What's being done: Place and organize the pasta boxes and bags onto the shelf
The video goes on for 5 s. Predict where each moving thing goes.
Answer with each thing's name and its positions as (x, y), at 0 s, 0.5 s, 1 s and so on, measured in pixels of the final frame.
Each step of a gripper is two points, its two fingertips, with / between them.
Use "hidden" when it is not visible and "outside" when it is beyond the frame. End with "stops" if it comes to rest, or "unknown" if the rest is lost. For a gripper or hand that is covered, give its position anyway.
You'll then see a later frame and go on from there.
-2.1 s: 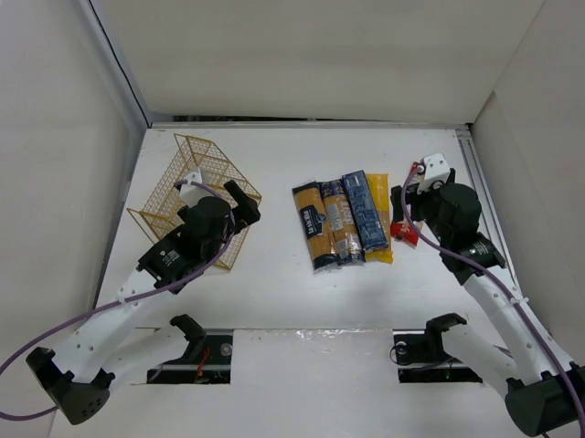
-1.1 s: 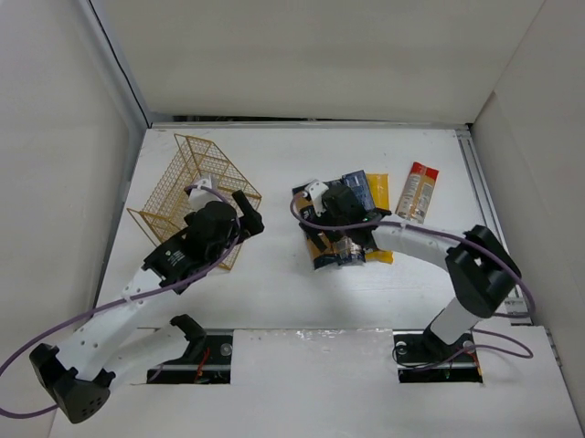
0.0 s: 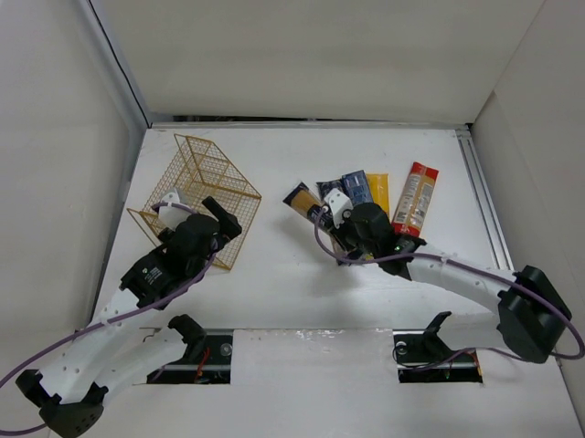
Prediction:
orange and navy spaghetti bag: (322, 217) (283, 245) (259, 245) (239, 247) (234, 249) stops
robot's left gripper: (204, 236)/(234, 216) (204, 235)/(234, 215) (210, 235)/(241, 217) (218, 230)/(249, 215) (218, 229)/(249, 214) (264, 207)/(293, 195) (367, 204)/(398, 196) (309, 206)/(340, 195) (314, 231)/(344, 223) (327, 242)/(358, 235) (333, 238)/(355, 233)
robot's right gripper: (330, 230)/(336, 223) (294, 256)/(297, 248) (270, 252)/(273, 244) (250, 251)/(253, 242) (228, 253)/(236, 229) (292, 229)/(313, 206) (408, 239)/(440, 226) (428, 222)/(464, 221) stops

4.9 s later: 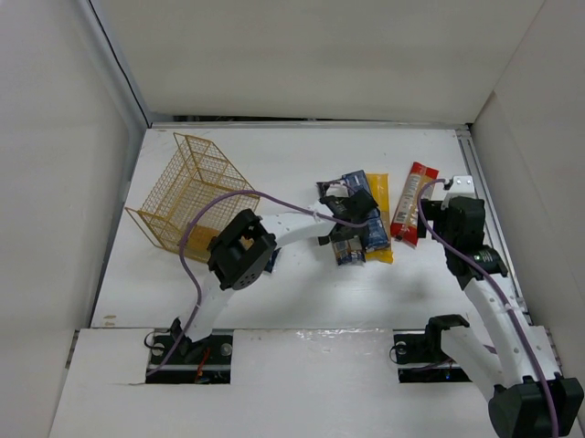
clear spaghetti bag with navy ends: (341, 223) (342, 221) (334, 215) (316, 234) (298, 237) (283, 234) (261, 233) (250, 230) (245, 227) stops
robot's left gripper: (330, 239)/(357, 233) (340, 234)/(346, 232) (331, 223)/(337, 221) (320, 244)/(325, 241) (295, 243)/(300, 239) (285, 242)/(290, 238) (263, 241)/(268, 237) (252, 240)/(257, 236) (244, 233)/(248, 229) (236, 242)/(256, 220) (281, 220)/(312, 202)
robot's right gripper: (425, 219)/(461, 220) (426, 216)/(463, 217) (421, 217)/(457, 216) (418, 216)/(454, 213) (414, 214)/(449, 210) (412, 215)/(447, 210) (410, 215)/(444, 210) (410, 215)/(444, 209) (410, 215)/(444, 209) (409, 217)/(443, 211) (383, 226)/(412, 214)

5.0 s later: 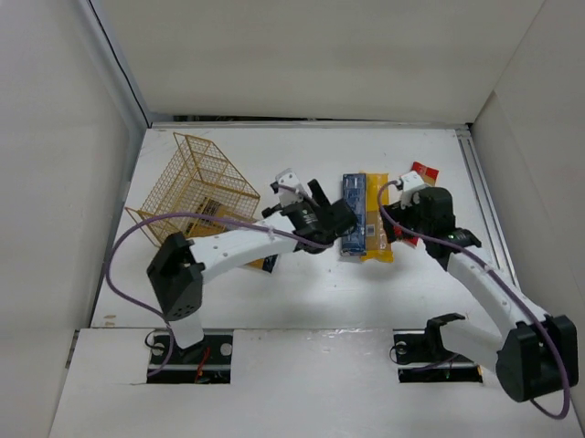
blue pasta pack: (354, 214) (354, 214) (352, 214) (340, 209) (306, 202) (262, 209) (249, 196) (240, 190) stops
robot's left gripper: (282, 220)/(312, 201) (253, 196)/(288, 184) (195, 241)/(222, 216) (211, 233)/(241, 212) (203, 215)/(233, 195) (193, 212)/(222, 190) (190, 211)/(219, 188) (192, 212)/(220, 190) (194, 213)/(223, 191) (196, 217)/(225, 195) (198, 218)/(227, 197)
robot's right gripper: (383, 226)/(412, 214) (342, 227)/(370, 217) (339, 234)/(364, 228) (354, 230)/(363, 226) (323, 218)/(327, 209) (280, 223)/(283, 215) (260, 206)/(264, 198) (249, 202)/(255, 187) (258, 192)/(269, 164) (353, 222)/(380, 208) (360, 236)/(387, 228)

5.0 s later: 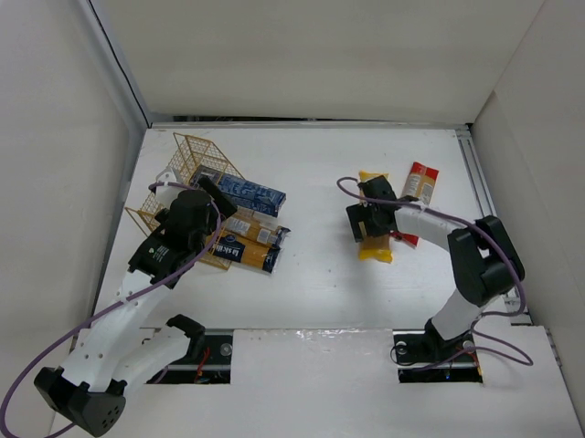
yellow spaghetti bag: (375, 216) (365, 205) (378, 180) (289, 214) (267, 242) (249, 225) (230, 223) (221, 224) stops
red spaghetti bag: (414, 203) (414, 203) (414, 203) (414, 203) (414, 203) (414, 203) (414, 203) (414, 203) (414, 203) (414, 203) (393, 204)
robot's right gripper: (360, 236)/(387, 228) (366, 218)/(373, 216) (384, 192)/(392, 189) (311, 220)/(315, 212) (285, 247)/(287, 239) (260, 228)/(262, 220) (239, 225)/(242, 218) (217, 228)/(229, 198) (267, 189)/(291, 164) (393, 198)/(423, 197) (402, 205)/(408, 205)

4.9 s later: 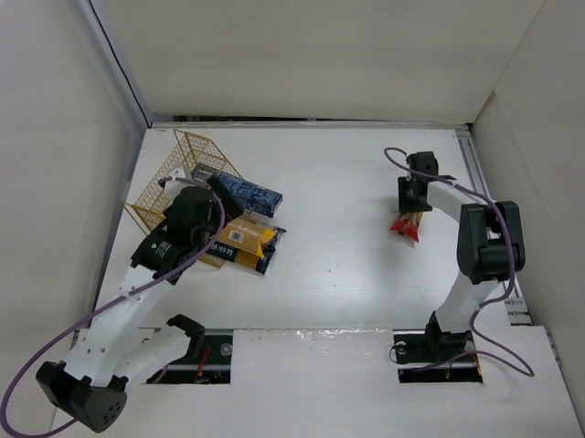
red spaghetti bag: (414, 201) (344, 212) (311, 228) (311, 228) (311, 228) (314, 223) (331, 217) (270, 165) (198, 151) (174, 164) (179, 168)
robot's left gripper: (208, 218)/(237, 199) (215, 214)/(246, 197) (256, 206)/(289, 196) (295, 231)/(326, 221) (294, 234)/(322, 221) (306, 222)/(311, 220) (329, 221)/(334, 223) (274, 127)/(280, 130) (172, 143)/(178, 146) (172, 157)/(178, 159) (166, 153)/(182, 159)
robot's right gripper: (404, 210)/(416, 210) (358, 213)/(364, 212) (316, 209)/(341, 206) (402, 191)/(432, 199) (410, 199)/(442, 204) (408, 202)/(439, 205) (412, 197)/(445, 201) (415, 197)/(448, 200) (410, 203)/(442, 204) (406, 206)/(437, 207) (405, 207)/(436, 207)

